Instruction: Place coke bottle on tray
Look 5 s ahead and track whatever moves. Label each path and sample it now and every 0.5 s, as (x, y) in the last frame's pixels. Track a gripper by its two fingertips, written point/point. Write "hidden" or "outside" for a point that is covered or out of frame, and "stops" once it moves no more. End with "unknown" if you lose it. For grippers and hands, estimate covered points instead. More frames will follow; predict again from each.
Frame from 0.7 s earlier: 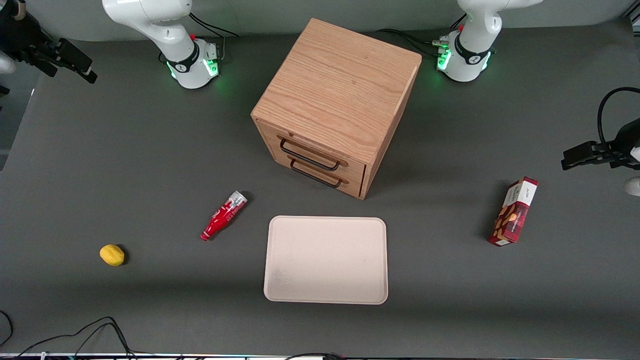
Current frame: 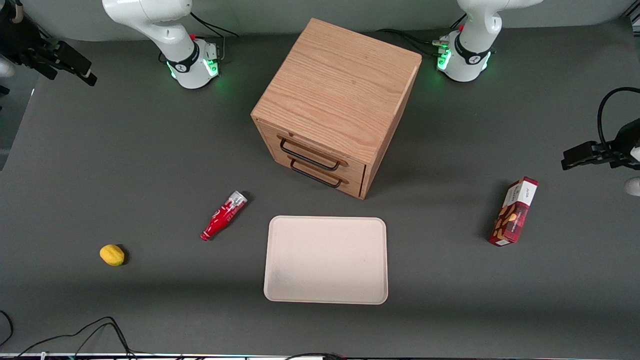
red coke bottle: (224, 215) (224, 215) (224, 215) (224, 215) (224, 215) (226, 216) (226, 218) (203, 211) (217, 219) (249, 234) (280, 248)
gripper: (59, 78)/(95, 84) (99, 119)/(132, 128) (184, 189)/(207, 208) (214, 205)/(232, 223) (220, 207)/(236, 224) (224, 210)/(236, 221) (226, 211)/(236, 221) (199, 204)/(214, 212) (212, 211)/(231, 213) (262, 239)/(278, 239) (274, 244)/(289, 244)

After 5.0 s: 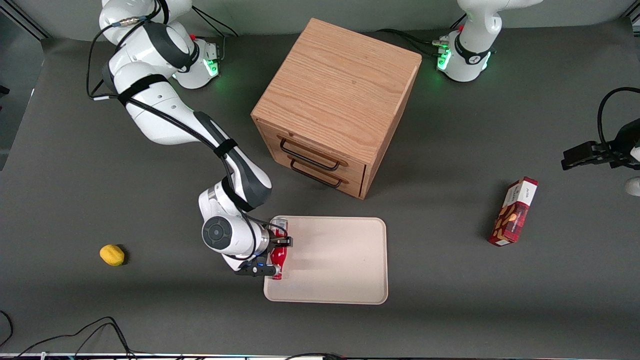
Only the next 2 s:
gripper: (274, 244)/(289, 244) (276, 245)/(290, 245) (269, 248)/(294, 247) (270, 250)/(296, 249) (231, 241)/(264, 240)

